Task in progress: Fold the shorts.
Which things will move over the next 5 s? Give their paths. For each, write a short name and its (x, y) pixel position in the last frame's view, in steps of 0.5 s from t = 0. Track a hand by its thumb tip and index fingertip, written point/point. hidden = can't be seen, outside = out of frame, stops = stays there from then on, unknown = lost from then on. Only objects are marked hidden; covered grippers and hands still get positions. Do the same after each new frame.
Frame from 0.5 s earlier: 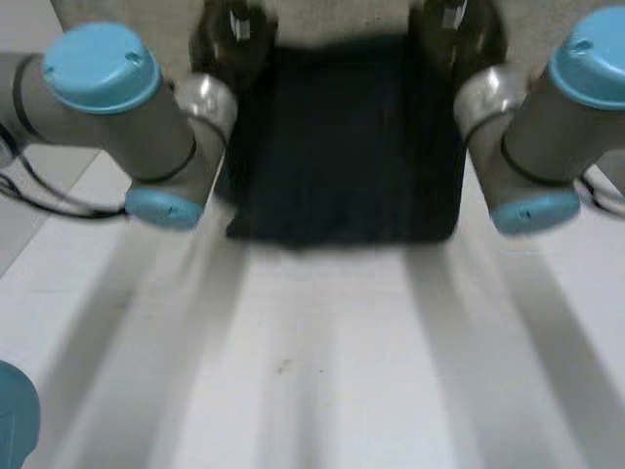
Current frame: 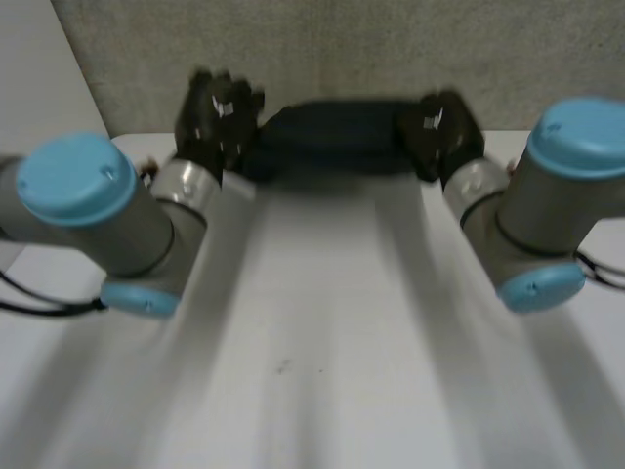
dark green shorts: (337, 140) (332, 184) (326, 228) (329, 324) (346, 297) (362, 265) (355, 270) (375, 271) (392, 277) (372, 293) (366, 297)
left robot hand: (254, 137)/(261, 99) (231, 213)/(239, 179) (207, 289)/(218, 260) (171, 426)/(186, 401) (229, 272)/(245, 250) (266, 211)/(281, 181) (234, 251)/(259, 190) (228, 288)/(253, 218) (220, 275)/(244, 200) (286, 226)/(309, 145) (325, 301)/(346, 226)
right robot hand: (415, 156)/(400, 119) (426, 213)/(411, 178) (436, 269)/(421, 237) (474, 403)/(452, 370) (469, 296)/(452, 274) (464, 254)/(450, 224) (470, 321)/(450, 261) (512, 309)/(499, 257) (397, 272)/(384, 227) (407, 242)/(378, 163) (424, 291)/(394, 215)

